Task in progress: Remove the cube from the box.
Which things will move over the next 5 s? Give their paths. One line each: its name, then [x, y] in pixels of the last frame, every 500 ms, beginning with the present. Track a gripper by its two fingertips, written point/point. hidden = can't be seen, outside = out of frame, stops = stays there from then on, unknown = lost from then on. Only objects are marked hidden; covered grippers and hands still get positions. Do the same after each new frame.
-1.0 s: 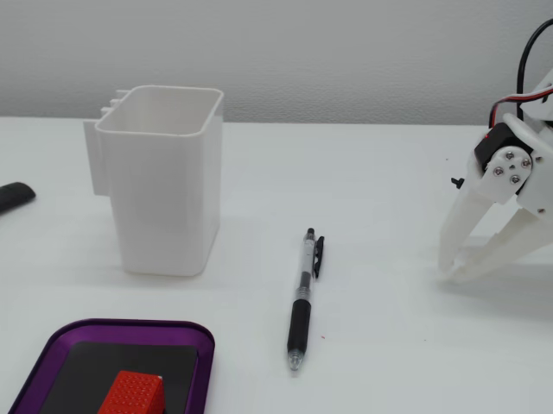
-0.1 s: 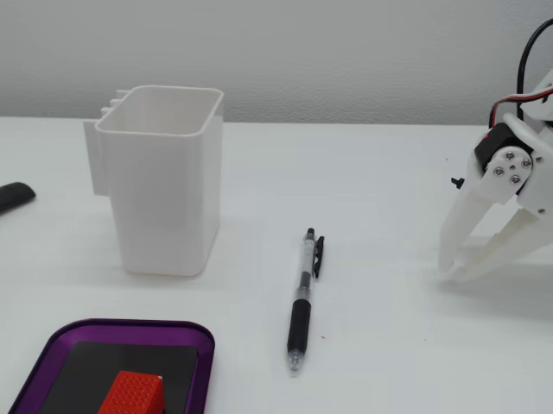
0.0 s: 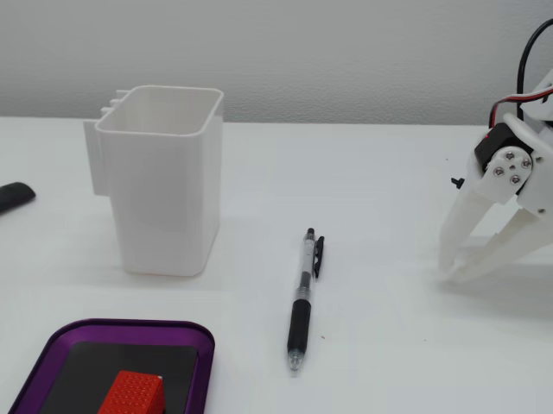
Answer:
red block: [131, 404] [131, 404] [131, 404] [131, 404] [131, 404] [131, 404] [131, 404] [131, 404] [153, 405] [93, 331] [254, 200]
white robot gripper: [443, 270]/[453, 279] [423, 244]/[432, 256] [378, 183]/[400, 198] [290, 222]/[365, 239] [141, 269]/[235, 304] [102, 327]/[198, 359] [63, 386]/[162, 412] [87, 409]/[187, 412] [118, 412]/[184, 412] [63, 322]/[131, 347] [219, 200]/[285, 211]

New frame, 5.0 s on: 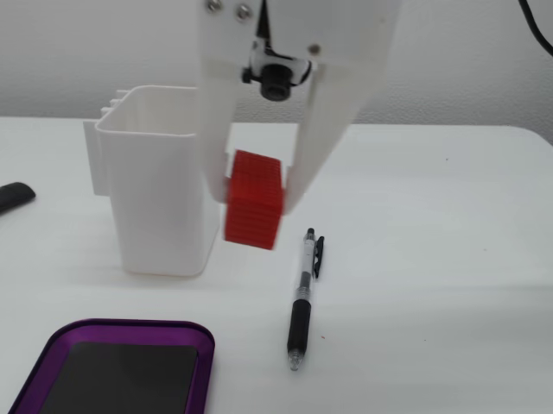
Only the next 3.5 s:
red block: [254, 200] [390, 266] [423, 321] [417, 321] [405, 320] stops
white robot gripper: [219, 200]/[285, 211] [358, 267]/[414, 269] [391, 319]/[445, 317] [357, 282]/[449, 297] [351, 179]/[440, 225] [373, 197]/[432, 250] [414, 240]/[446, 269] [439, 267]/[454, 280]

